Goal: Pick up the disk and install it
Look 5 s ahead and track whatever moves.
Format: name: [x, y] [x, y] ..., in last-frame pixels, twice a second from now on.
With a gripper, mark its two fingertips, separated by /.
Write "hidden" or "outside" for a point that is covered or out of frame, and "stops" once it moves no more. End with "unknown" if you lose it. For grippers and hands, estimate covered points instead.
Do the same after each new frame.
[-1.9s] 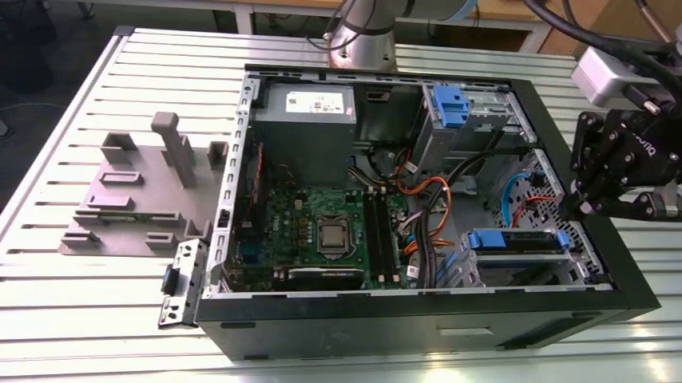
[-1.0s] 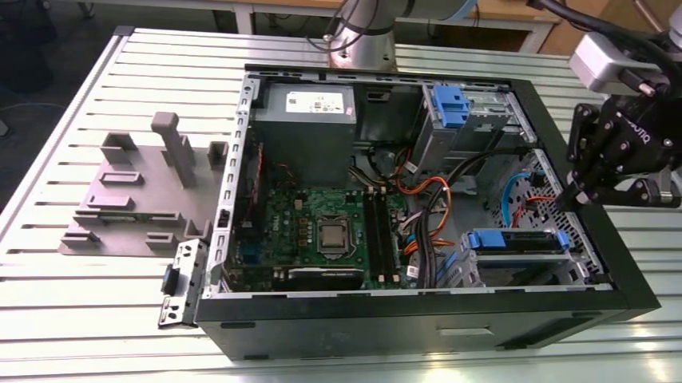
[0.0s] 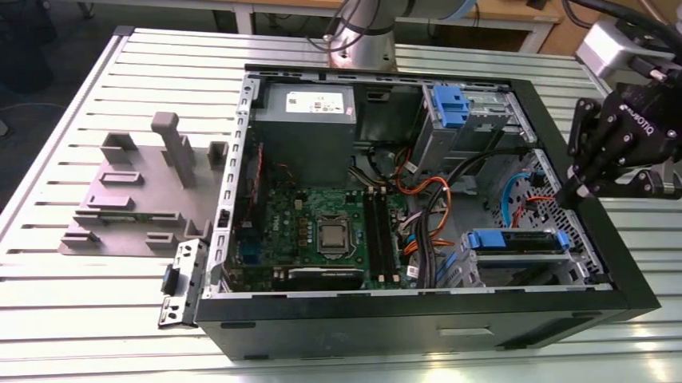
gripper: [565, 200]/[565, 201] [564, 197]/[564, 197] [563, 194]/[564, 195] [562, 189]/[567, 199] [561, 185]/[570, 201] [560, 184]/[572, 203] [559, 184]/[571, 203] [558, 181]/[569, 200] [560, 187]/[572, 205] stops

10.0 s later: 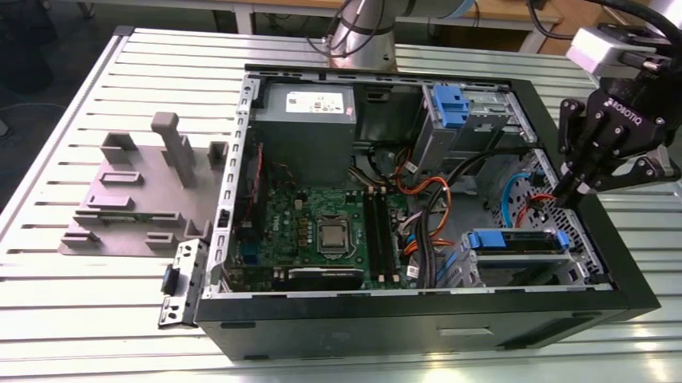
gripper: [562, 197]/[565, 201] [557, 197]/[561, 201] [557, 197]/[561, 201] [556, 198]/[560, 202] [552, 199]/[555, 203] [551, 201]/[554, 206] [550, 202]/[553, 207] [548, 203]/[552, 207] [548, 203]/[552, 208] [550, 209]/[554, 214] [549, 212]/[552, 217]

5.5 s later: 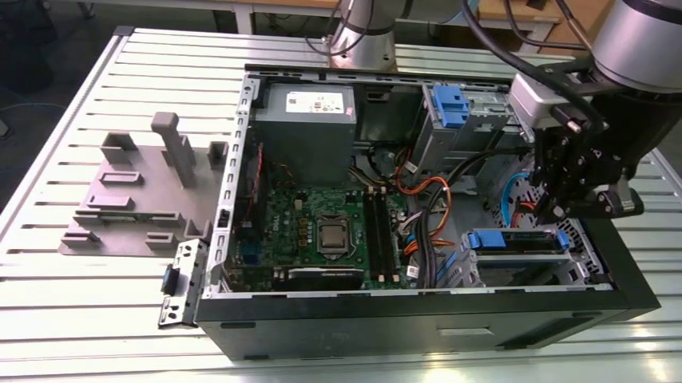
gripper: [544, 214]/[547, 219] [542, 217]/[545, 222] [540, 219]/[543, 225] [539, 222]/[542, 227] [538, 223]/[541, 228] stops

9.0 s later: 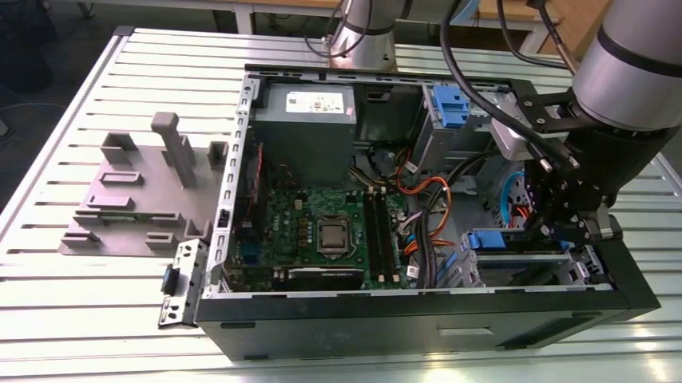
gripper: [533, 230]/[535, 235] [532, 228]/[537, 236] [534, 224]/[540, 235] [538, 220]/[544, 232] [542, 225]/[542, 225] [542, 225]/[542, 225] [542, 225]/[542, 225] [542, 225]/[542, 225] [539, 224]/[539, 224] [538, 222]/[538, 222] [542, 217]/[543, 217]

